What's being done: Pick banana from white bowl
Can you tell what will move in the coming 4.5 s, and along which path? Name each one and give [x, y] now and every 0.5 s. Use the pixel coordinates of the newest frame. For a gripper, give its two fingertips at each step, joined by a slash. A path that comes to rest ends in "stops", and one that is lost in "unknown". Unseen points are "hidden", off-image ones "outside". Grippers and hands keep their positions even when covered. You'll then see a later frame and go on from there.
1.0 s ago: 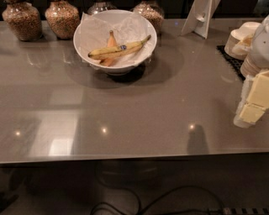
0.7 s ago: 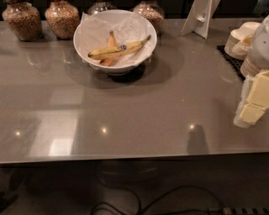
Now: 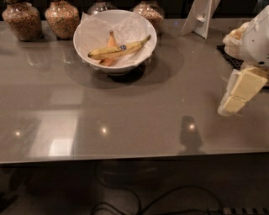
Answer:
robot gripper with cream fingers: [223, 113]/[225, 41] [190, 90]/[195, 22] [161, 68]/[165, 4] [158, 66]/[162, 3] [153, 63]/[154, 1] [142, 53]/[140, 1] [134, 47]/[131, 14] [128, 49]/[126, 29] [125, 57]/[123, 39] [123, 58]/[120, 42]

